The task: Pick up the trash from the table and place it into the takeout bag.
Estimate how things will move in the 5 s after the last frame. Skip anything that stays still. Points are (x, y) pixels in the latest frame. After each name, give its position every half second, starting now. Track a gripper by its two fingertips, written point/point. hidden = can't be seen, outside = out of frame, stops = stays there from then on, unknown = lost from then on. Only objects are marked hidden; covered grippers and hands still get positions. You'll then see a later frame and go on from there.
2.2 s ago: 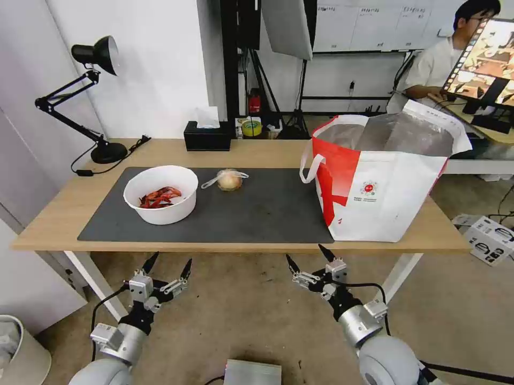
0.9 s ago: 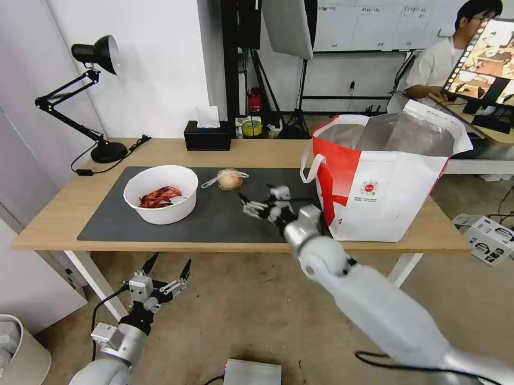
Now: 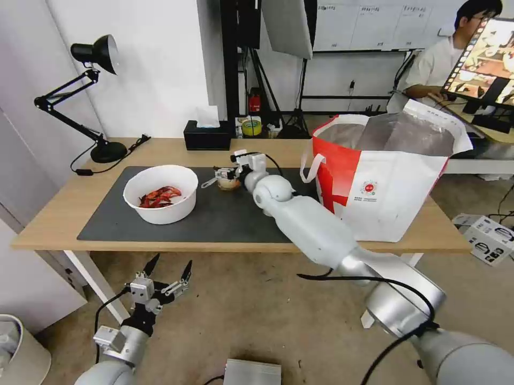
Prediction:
small knotted plastic bag of food scraps: (229, 180) (229, 180) (228, 179) (227, 179) (227, 179) (227, 178) (239, 168) (267, 147) (295, 127) (336, 122) (377, 118)
robot's right gripper: (242, 161)/(216, 167) (246, 164)/(221, 171) (245, 169)/(221, 177) (245, 172)/(221, 180) (243, 172)/(222, 180) (236, 179)/(227, 182) (240, 172)/(240, 172) (255, 163)/(254, 164) (300, 128)/(299, 129) (366, 116)/(365, 116) (381, 122)/(376, 122)

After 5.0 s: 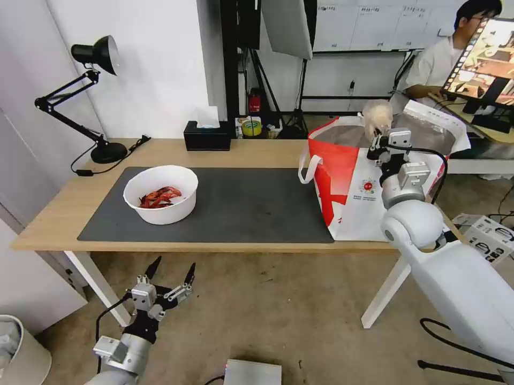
robot's left gripper: (160, 258)/(195, 265) (161, 258)/(196, 264) (160, 258)/(196, 265) (160, 258)/(195, 264) (155, 258)/(191, 264) (155, 259)/(190, 265) (153, 261)/(188, 267) (147, 256)/(183, 261) (90, 192)/(129, 187) (89, 186)/(122, 177) (110, 191)/(139, 183)
robot's right gripper: (381, 122)/(376, 122) (394, 123)/(366, 126) (403, 122)/(360, 126) (358, 121)/(320, 127) (318, 182)/(285, 197) (319, 237)/(287, 253) (321, 252)/(288, 266) stops

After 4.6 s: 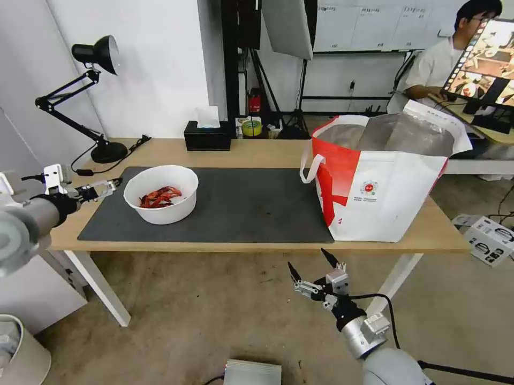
white bowl of crayfish shells: (161, 194) (161, 194) (161, 194) (161, 194) (161, 195) (161, 193) (178, 172) (221, 143) (263, 117) (302, 103) (331, 96)
robot's left gripper: (90, 188)/(123, 180) (110, 193)/(140, 185) (123, 201)/(151, 192) (121, 204)/(147, 197) (127, 201)/(138, 199) (134, 199)/(134, 199) (147, 161)/(147, 161) (194, 130)/(194, 130) (224, 110)/(224, 110) (266, 95)/(266, 95) (286, 87)/(287, 87)

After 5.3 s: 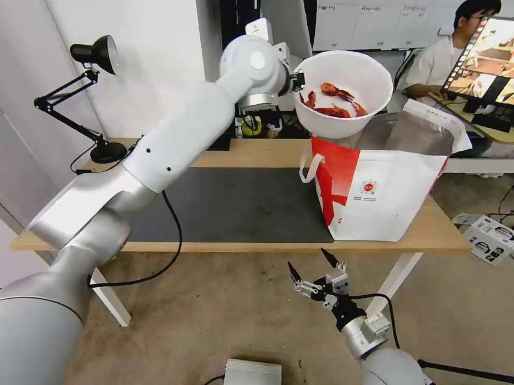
white bowl of crayfish shells: (342, 94) (353, 88) (361, 104) (365, 118) (356, 130) (347, 142) (344, 147) stops
robot's left gripper: (298, 88)/(299, 88) (310, 82)/(310, 82) (323, 91)/(323, 91) (329, 107)/(329, 107) (332, 117)/(334, 118) (318, 115)/(340, 120) (272, 115)/(307, 124) (199, 153)/(232, 158) (152, 197)/(188, 199) (125, 233)/(161, 233) (125, 244)/(161, 244)

